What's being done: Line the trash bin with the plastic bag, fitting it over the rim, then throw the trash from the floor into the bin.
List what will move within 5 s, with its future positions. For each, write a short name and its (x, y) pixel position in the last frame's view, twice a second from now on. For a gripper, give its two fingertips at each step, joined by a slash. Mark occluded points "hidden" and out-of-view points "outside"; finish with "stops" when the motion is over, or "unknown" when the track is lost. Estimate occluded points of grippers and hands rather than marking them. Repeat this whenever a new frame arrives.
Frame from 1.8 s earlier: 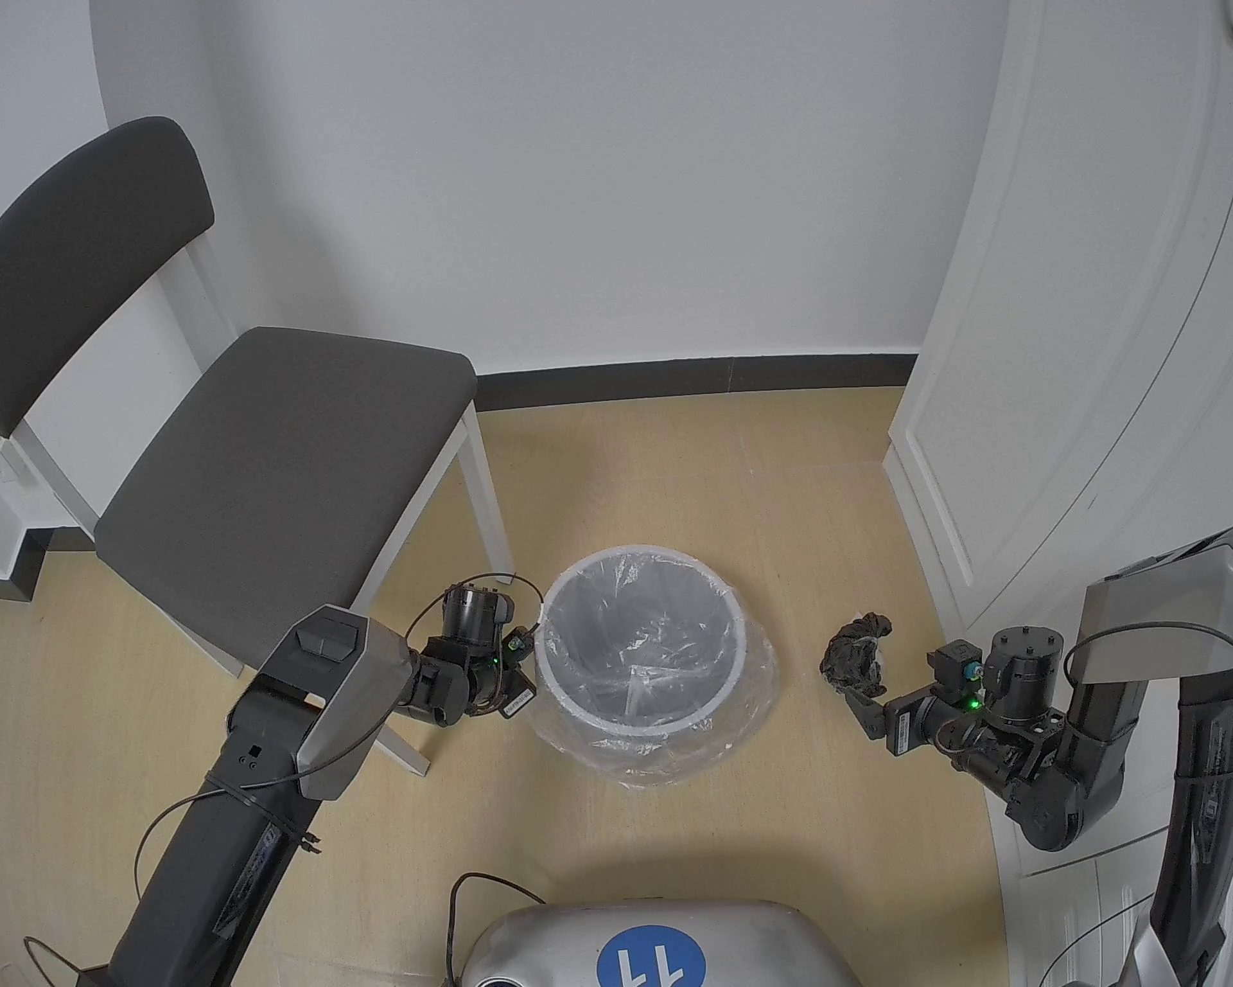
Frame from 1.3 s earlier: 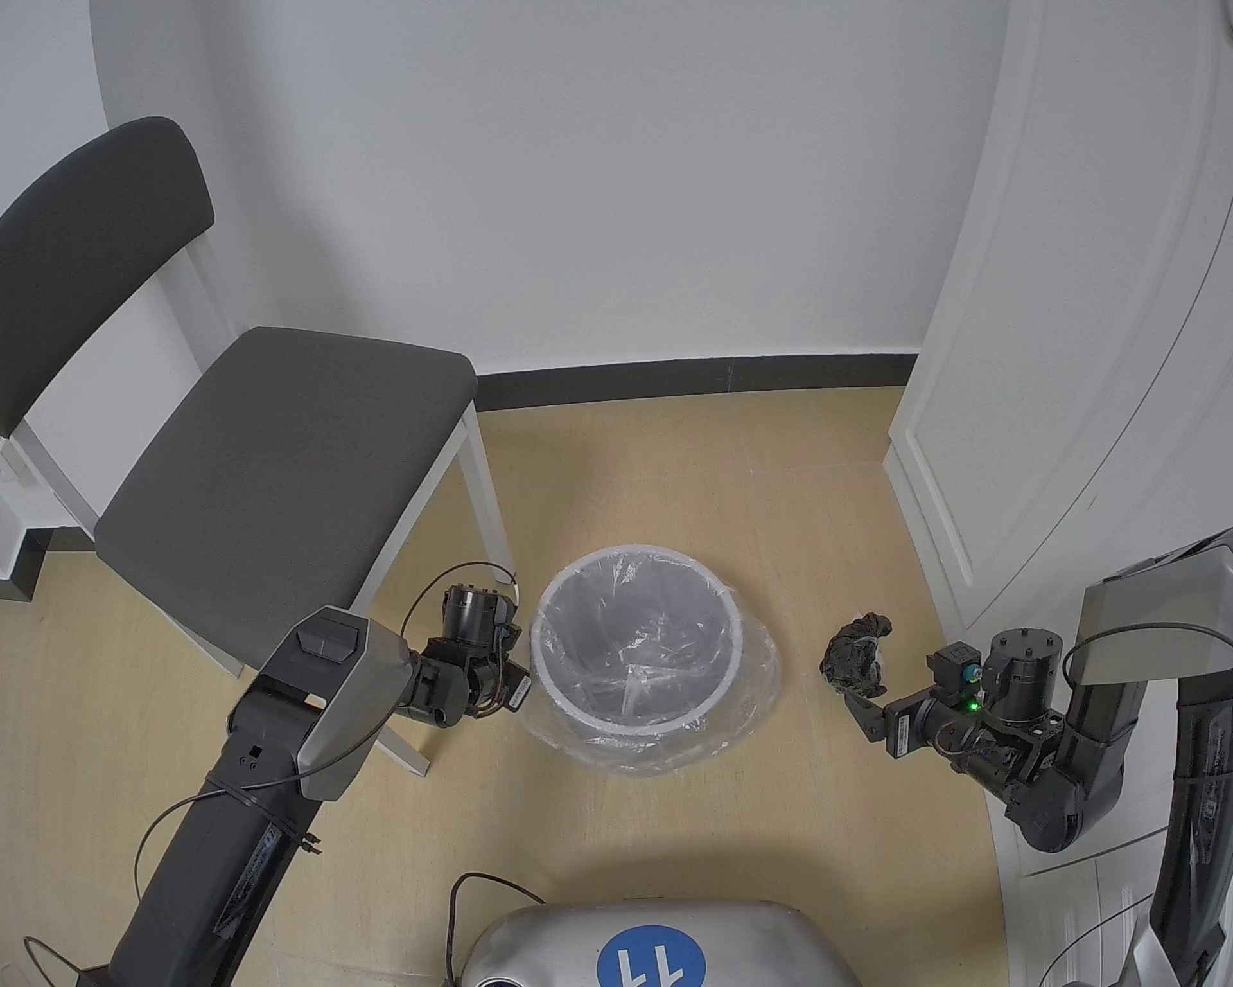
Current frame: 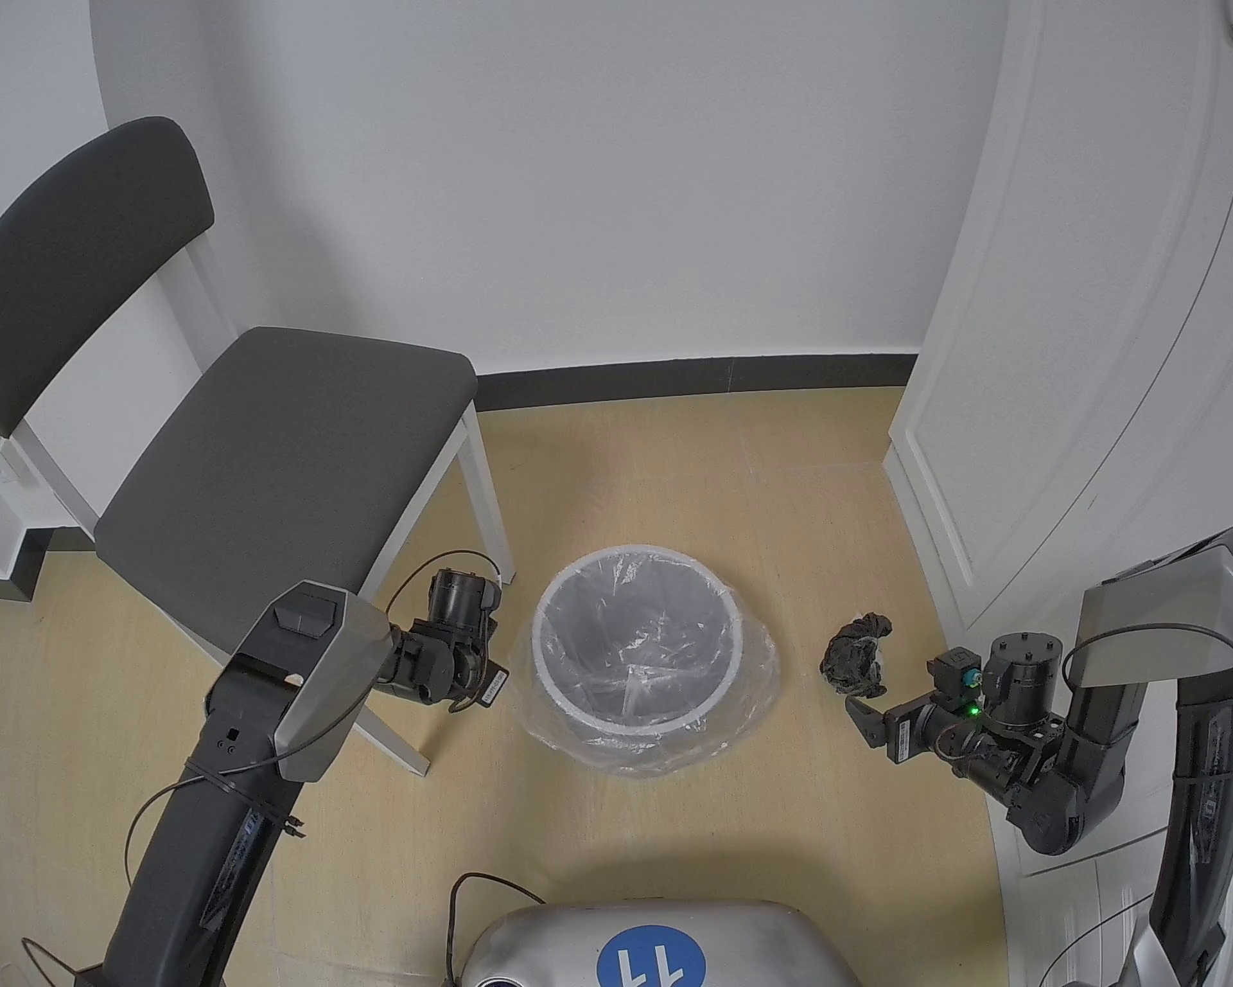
robot's left gripper: (468, 667)/(471, 669) (464, 663)/(468, 666) (486, 617)/(546, 660) (508, 581)/(609, 633) (475, 561)/(606, 613) (413, 561)/(557, 606) (328, 533)/(472, 581) (271, 561)/(401, 627) (303, 558)/(429, 606) (325, 569)/(449, 611) (330, 572)/(450, 614)
robot's right gripper: (852, 700)/(929, 667) (869, 683)/(947, 646) (883, 668)/(962, 627) (893, 637)/(970, 596) (920, 610)/(999, 569) (940, 641)/(1021, 612) (995, 597)/(1072, 581) (986, 568)/(1067, 559) (939, 575)/(1017, 572) (884, 584)/(955, 588) (868, 621)/(934, 628)

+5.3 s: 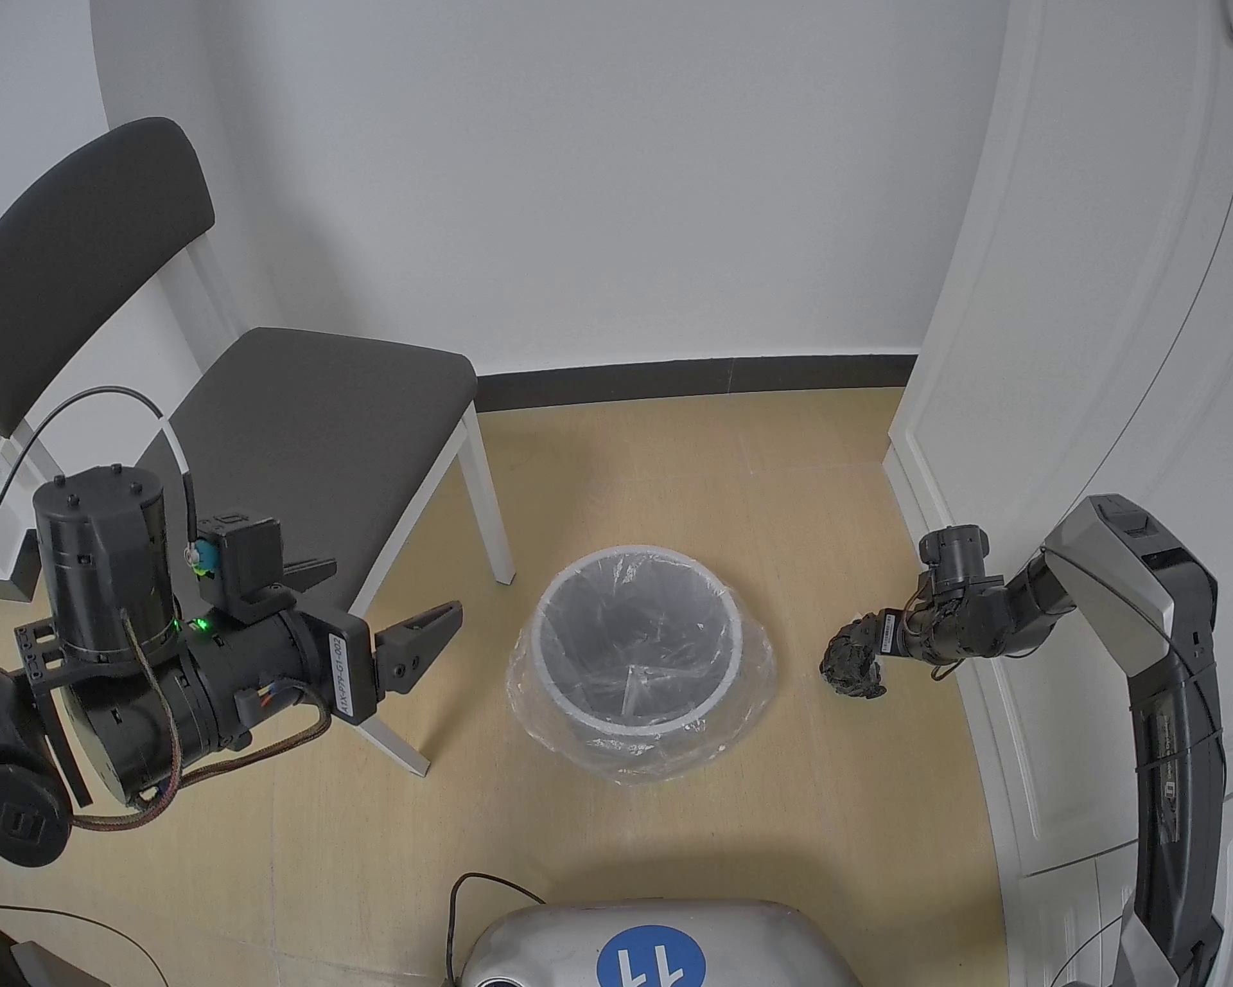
crumpled black trash: (855, 655) (855, 655) (855, 655) (855, 655) (855, 655) (855, 655) (859, 661) (866, 660) (867, 653) (852, 624) (795, 570)
robot's left gripper: (335, 572)/(455, 613) (350, 574)/(470, 615) (351, 577)/(470, 617) (351, 578)/(469, 619) (349, 578)/(468, 619) (349, 579)/(467, 619) (349, 580)/(467, 620) (346, 583)/(464, 624) (319, 562)/(440, 604) (289, 536)/(411, 583) (265, 520)/(387, 575)
robot's right gripper: (857, 637)/(922, 645) (838, 636)/(900, 649) (830, 636)/(891, 654) (829, 635)/(888, 654) (828, 645)/(887, 664) (827, 646)/(886, 665) (848, 656)/(866, 662) (860, 663)/(864, 664) (868, 656)/(872, 658) (851, 624)/(855, 625) (799, 563)/(804, 564)

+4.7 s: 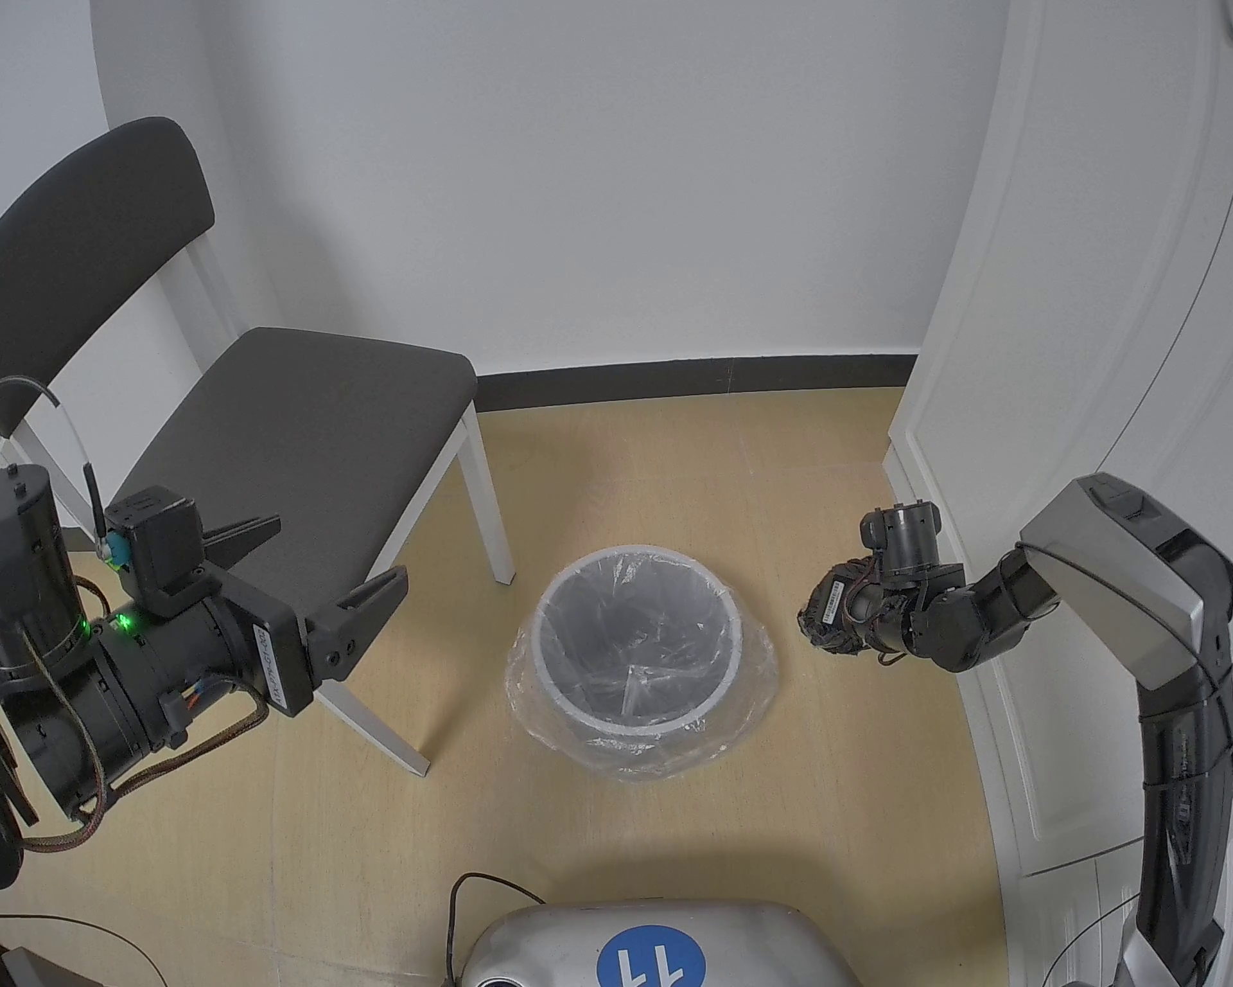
round white trash bin: (638, 642) (638, 642) (638, 642) (638, 642) (638, 642) (634, 659) (624, 670) stops
clear plastic bag: (642, 661) (642, 661) (642, 661) (642, 661) (642, 661) (638, 679) (627, 692) (616, 700) stops
crumpled black trash: (844, 607) (762, 545) (675, 595) (644, 642) (644, 636) (644, 702) (650, 702) (638, 686) (632, 693) (624, 700) (612, 704)
robot's right gripper: (840, 603)/(845, 604) (756, 541)/(761, 543) (669, 598)/(675, 599) (638, 643)/(643, 645) (639, 635)/(643, 637) (639, 710)/(644, 711) (649, 712)/(654, 713) (640, 677)/(645, 679) (630, 684)/(635, 686) (624, 673)/(629, 676) (589, 652)/(660, 696)

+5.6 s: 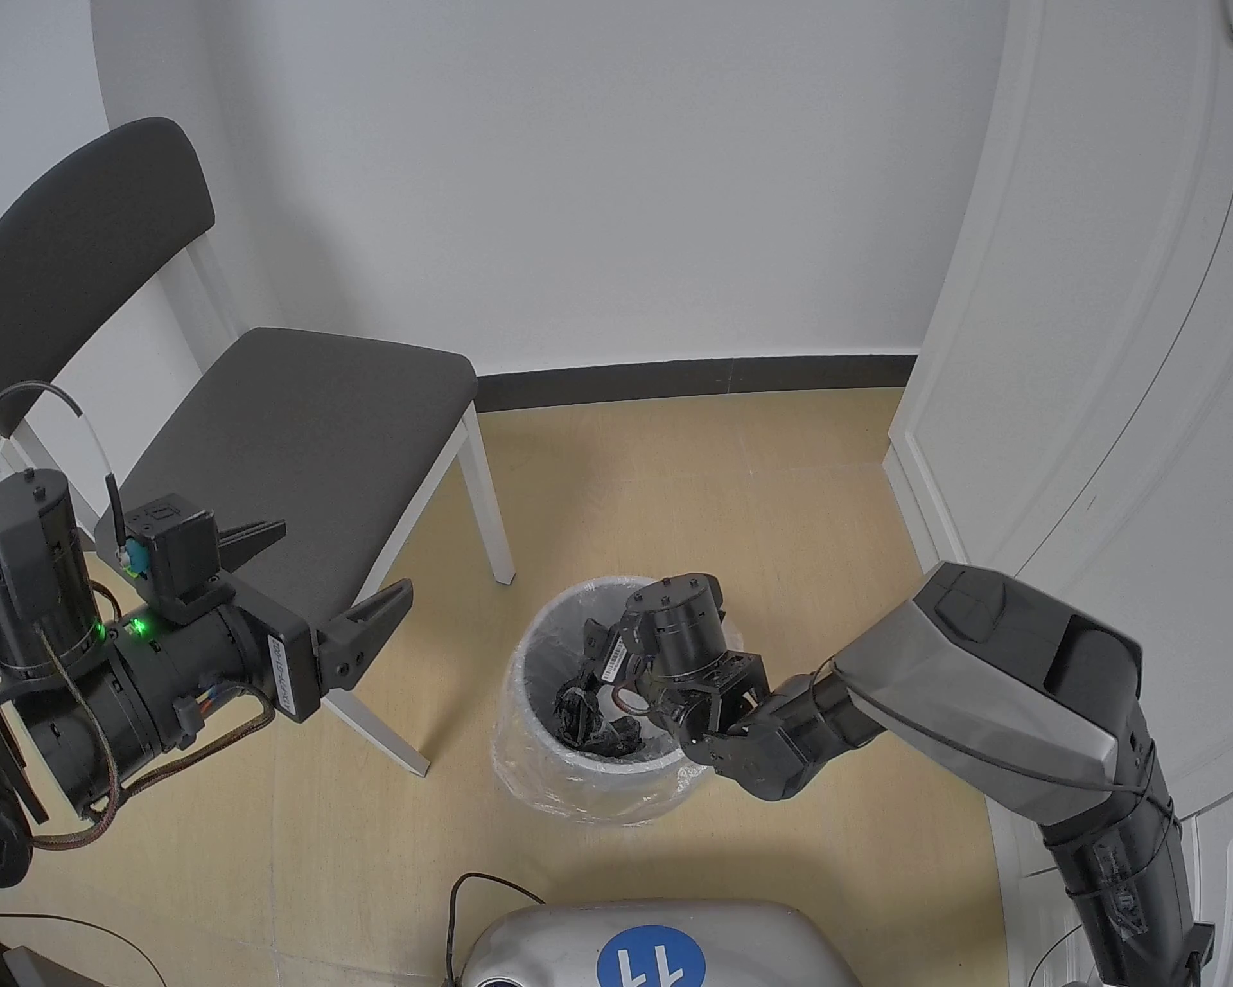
robot's left gripper: (285, 534)/(406, 592) (285, 535)/(406, 593) (296, 544)/(417, 602) (302, 535)/(424, 591) (308, 542)/(429, 598) (314, 548)/(434, 604) (307, 541)/(426, 593) (307, 543)/(425, 594) (318, 543)/(436, 592) (318, 543)/(435, 592) (306, 526)/(426, 576)
robot's right gripper: (595, 624)/(680, 653) (656, 611)/(752, 604) (631, 644)/(722, 628) (688, 660)/(696, 659) (764, 685)/(768, 683) (734, 701)/(738, 701) (739, 657)/(743, 657) (731, 665)/(734, 665) (730, 685)/(733, 685) (752, 669)/(755, 669) (792, 646)/(796, 646)

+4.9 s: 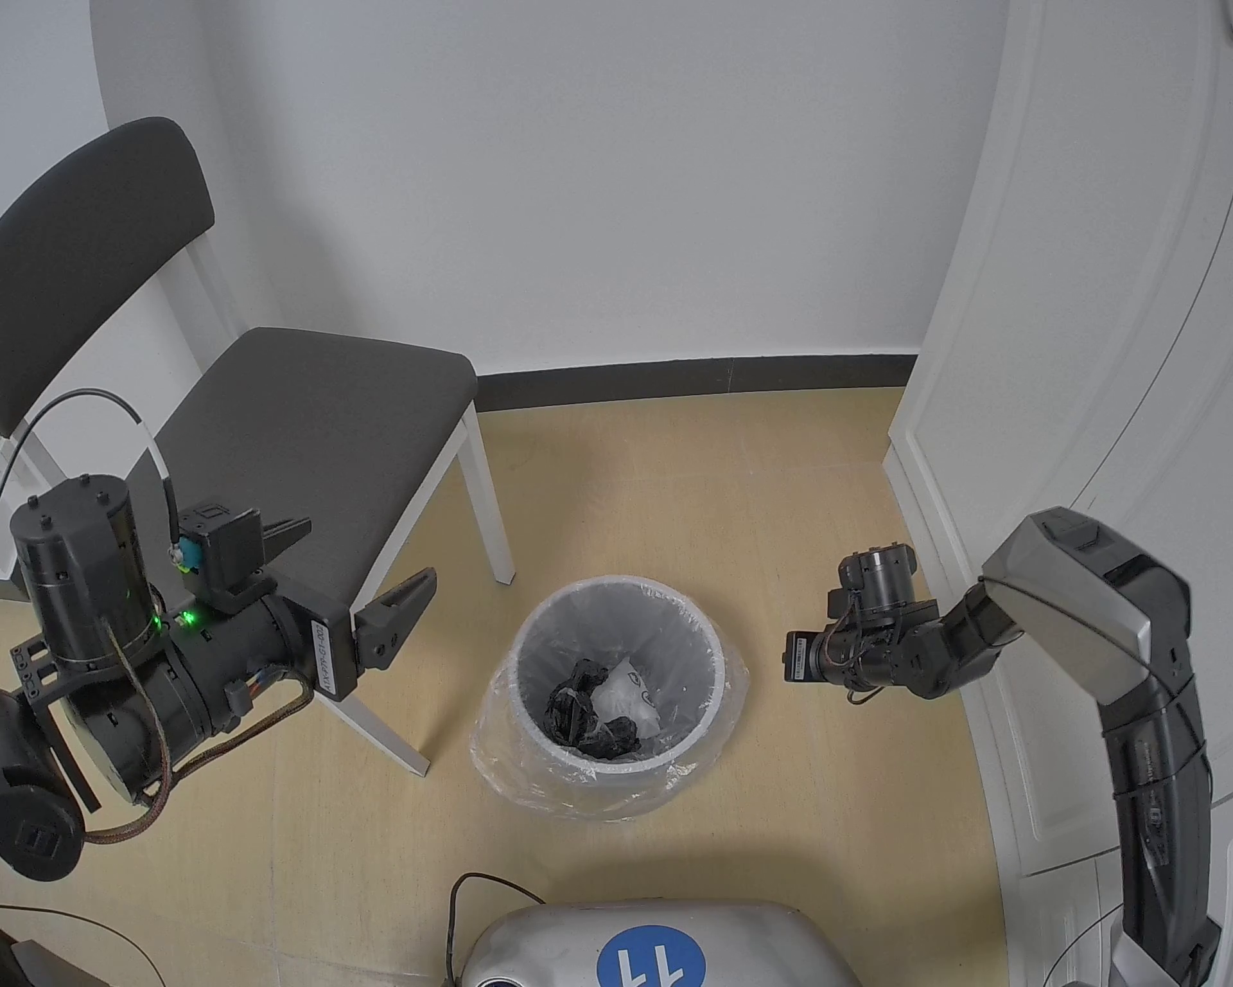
robot's left gripper: (310, 531)/(429, 580) (260, 486)/(384, 532) (117, 457)/(226, 478) (7, 489)/(88, 510) outside outside outside outside outside outside outside/(58, 805)
robot's right gripper: (785, 660)/(788, 660) (845, 568)/(849, 568) (1043, 498)/(1047, 498) (1157, 508)/(1221, 520) outside outside outside outside outside stops

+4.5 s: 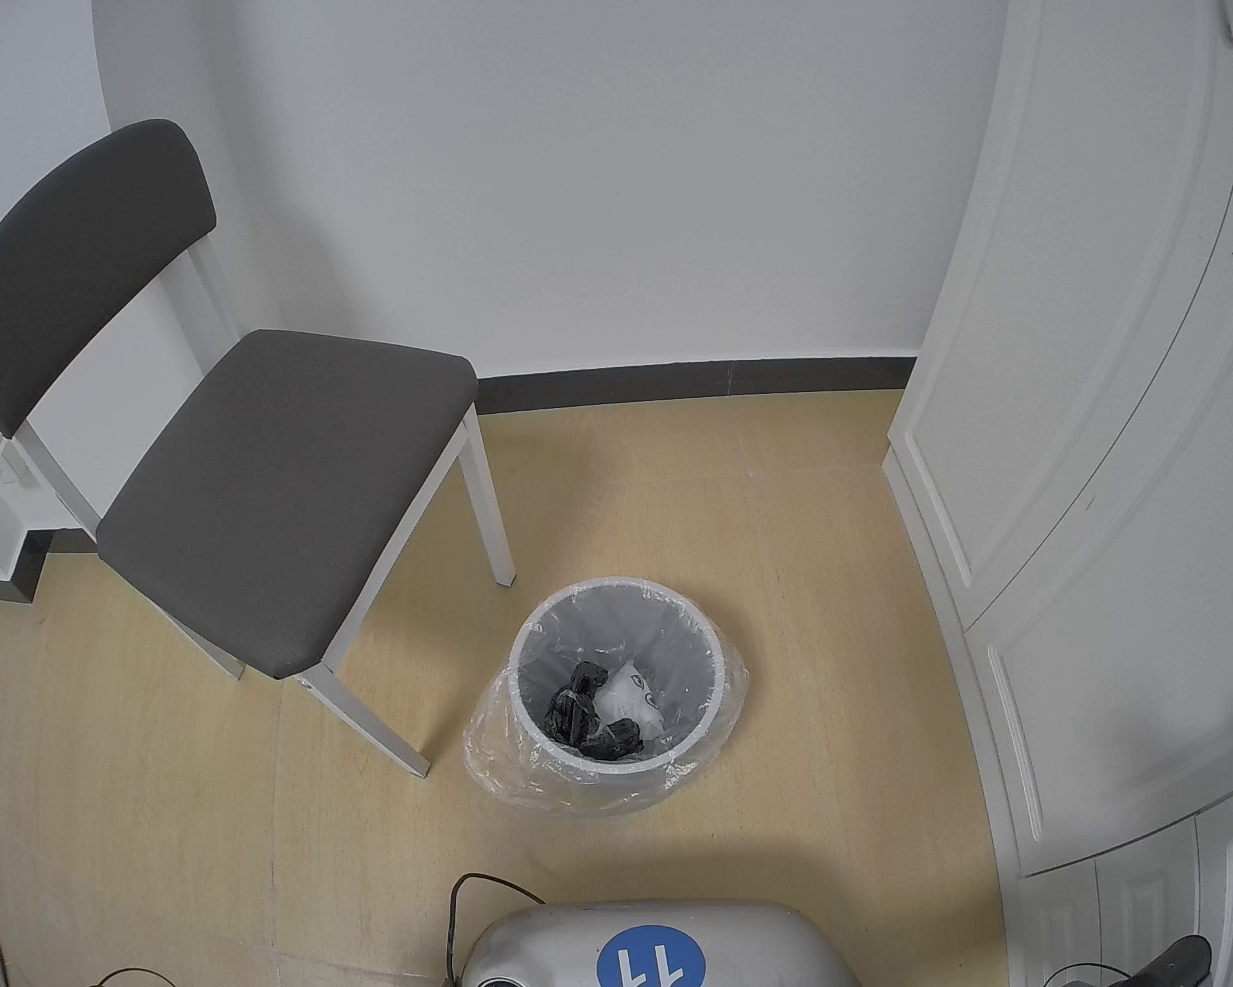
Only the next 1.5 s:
robot's left gripper: outside outside/(58, 805) (39, 819)/(115, 848) (35, 822)/(115, 850)
robot's right gripper: outside outside outside (1171, 816)/outside

